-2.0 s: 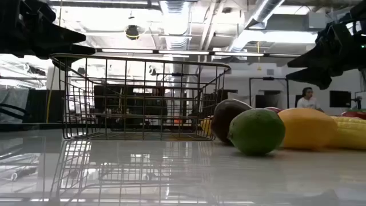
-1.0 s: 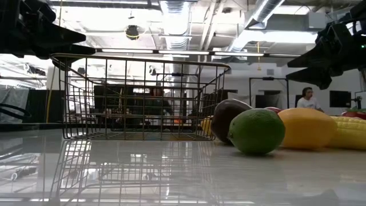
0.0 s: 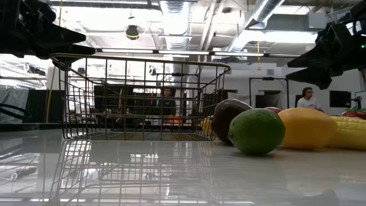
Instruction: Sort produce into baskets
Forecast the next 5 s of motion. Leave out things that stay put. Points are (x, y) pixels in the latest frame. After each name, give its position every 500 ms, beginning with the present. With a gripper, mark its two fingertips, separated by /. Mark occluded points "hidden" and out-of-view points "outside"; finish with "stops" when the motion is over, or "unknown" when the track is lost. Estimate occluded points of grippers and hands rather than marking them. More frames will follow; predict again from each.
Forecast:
robot's left gripper: (95, 51)/(87, 40) (95, 51)/(87, 40) (95, 51)/(87, 40) (95, 51)/(87, 40) (97, 41)/(91, 23) (96, 38)/(91, 17) (110, 28)/(104, 6) (164, 13)/outside (215, 8)/outside (236, 74)/(247, 66) (276, 99)/(293, 101)
robot's right gripper: (287, 66)/(286, 79) (287, 66)/(286, 79) (287, 66)/(286, 79) (287, 66)/(286, 79) (287, 66)/(286, 79) (286, 65)/(284, 74) (284, 55)/(283, 68) outside/(289, 8) outside outside outside

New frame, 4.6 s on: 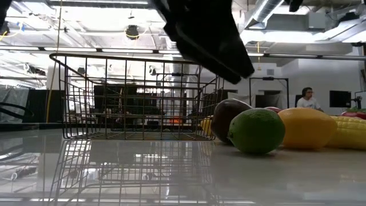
green lime: (257, 132) (257, 132) (257, 132) hidden hidden hidden (177, 66) (189, 125) stops
yellow lemon: (303, 128) (303, 128) (303, 128) (303, 128) (303, 128) (303, 128) (303, 128) (303, 128) (303, 128) (300, 128) (299, 105)
robot's left gripper: (244, 82)/(255, 78) (277, 104)/(294, 106) (275, 120)/(291, 129) (268, 145)/(276, 158) (244, 35)/(249, 33) (226, 1)/outside (183, 72)/(186, 77) (220, 52)/(227, 45) (295, 47)/(316, 31) (307, 100)/(330, 109) (295, 133)/(313, 147)

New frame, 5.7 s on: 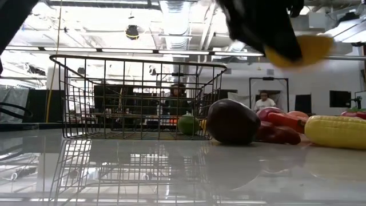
yellow lemon: (299, 51) (233, 47) (173, 58) (136, 115) (100, 121) stops
robot's left gripper: (290, 67)/(300, 67) (212, 22)/(215, 23) (172, 50)/(171, 56) (197, 48)/(195, 50) (257, 33)/(258, 31) (277, 61)/(281, 66) (272, 94)/(267, 110) (257, 98)/(243, 116) (245, 111)/(227, 130) (244, 110)/(228, 127) (244, 108)/(233, 121)

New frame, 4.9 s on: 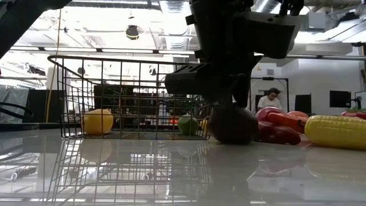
dark avocado: (233, 122) (233, 122) (234, 122) (231, 121) (230, 115) (235, 82) (236, 22) (177, 56) (165, 86) (165, 99) (159, 108)
robot's left gripper: (242, 111)/(231, 124) (250, 95)/(241, 107) (251, 102)/(246, 116) (239, 115)/(229, 136) (238, 116)/(228, 134) (259, 77)/(253, 93) (243, 20)/(244, 29) (180, 60)/(176, 70) (174, 54)/(174, 63) (183, 54)/(185, 61) (230, 53)/(239, 49)

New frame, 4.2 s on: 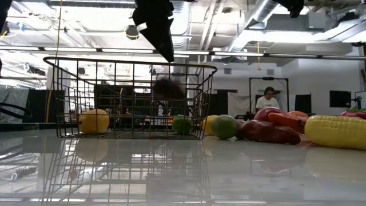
dark avocado: (168, 94) (162, 103) (156, 112) (153, 117) stops
orange carrot: (306, 124) (306, 124) (306, 124) (306, 124) (306, 124) (307, 124) (309, 124) (311, 124) (312, 124) (312, 102) (288, 62)
robot's left gripper: (175, 56)/(174, 64) (213, 42)/(219, 38) (234, 74)/(240, 76) (253, 85)/(261, 92) (269, 83)/(282, 96) (275, 106)/(287, 124) (280, 112)/(290, 118) (275, 120)/(282, 123) (280, 120)/(281, 120) (281, 108)/(281, 108) (250, 56)/(250, 56)

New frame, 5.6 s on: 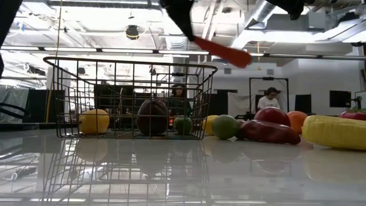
orange carrot: (223, 51) (170, 60) (136, 118) (141, 124) stops
robot's left gripper: (194, 42)/(194, 42) (152, 56)/(152, 56) (134, 71)/(138, 75) (177, 60)/(181, 59) (218, 49)/(222, 49) (263, 64)/(271, 63) (316, 72)/(331, 70) (332, 67)/(354, 61) (353, 71)/outside (357, 105)/outside (336, 119)/(355, 133)

